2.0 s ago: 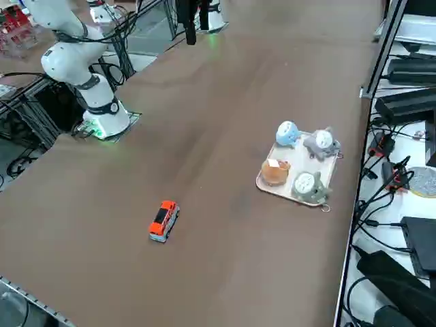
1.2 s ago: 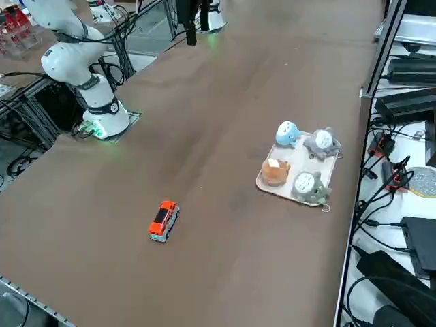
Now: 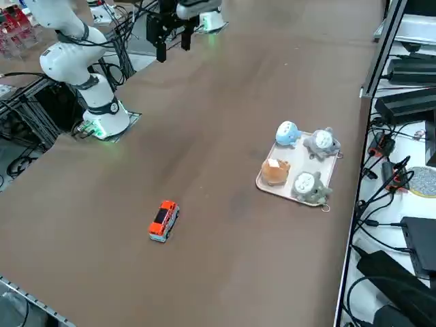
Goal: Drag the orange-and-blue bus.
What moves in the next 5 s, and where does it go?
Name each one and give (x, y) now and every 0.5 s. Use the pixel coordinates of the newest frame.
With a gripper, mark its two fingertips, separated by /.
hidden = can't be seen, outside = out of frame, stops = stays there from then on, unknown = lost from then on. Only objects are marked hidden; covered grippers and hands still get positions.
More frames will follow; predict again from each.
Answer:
orange-and-blue toy bus: (164, 221) (164, 221) (164, 221) (164, 221) (164, 221) (164, 221) (164, 221) (164, 221) (163, 221) (164, 221) (170, 213)
gripper: (161, 60)/(185, 49) (151, 86)/(184, 83) (132, 147)/(164, 152) (154, 192)/(182, 199) (154, 206)/(179, 213) (151, 208)/(175, 216) (153, 213)/(176, 221) (156, 217)/(172, 222) stops

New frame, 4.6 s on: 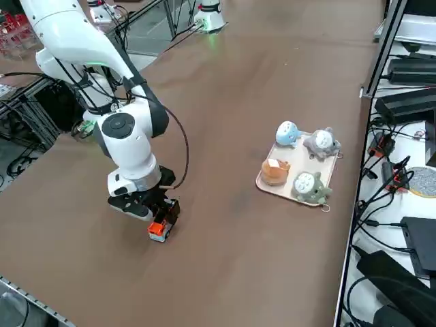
orange-and-blue toy bus: (164, 221) (172, 210) (180, 200) (192, 185) (199, 175) (202, 171) (206, 164) (210, 156) (215, 147) (219, 138) (223, 129)
gripper: (157, 216)/(172, 222) (157, 216)/(172, 222) (170, 197)/(185, 204) (188, 178)/(202, 185) (193, 171)/(207, 178) (194, 167)/(208, 173) (195, 164)/(209, 170) (201, 156)/(214, 161) (209, 142)/(222, 147) (214, 133)/(226, 138) (219, 124)/(231, 129)

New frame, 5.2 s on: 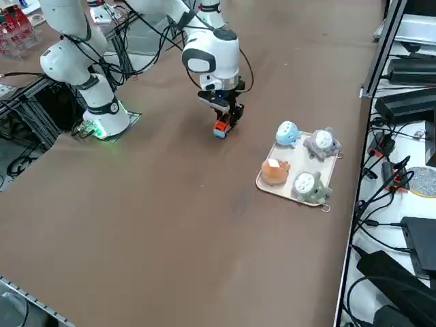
orange-and-blue toy bus: (225, 124) (228, 118) (230, 112) (231, 107) (232, 103) stops
gripper: (221, 121)/(232, 126) (223, 116)/(234, 121) (224, 109)/(236, 114) (226, 105)/(237, 109) (228, 101)/(239, 106) (228, 100)/(239, 105) (227, 99)/(241, 104) (226, 96)/(243, 102) (221, 90)/(239, 96) (221, 68)/(242, 73) (215, 60)/(238, 63)

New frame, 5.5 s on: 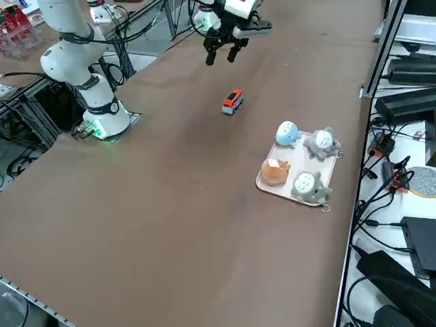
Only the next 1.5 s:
gripper: (209, 64)/(230, 61) (204, 69)/(220, 59) (196, 61)/(210, 47) (196, 46)/(208, 30)

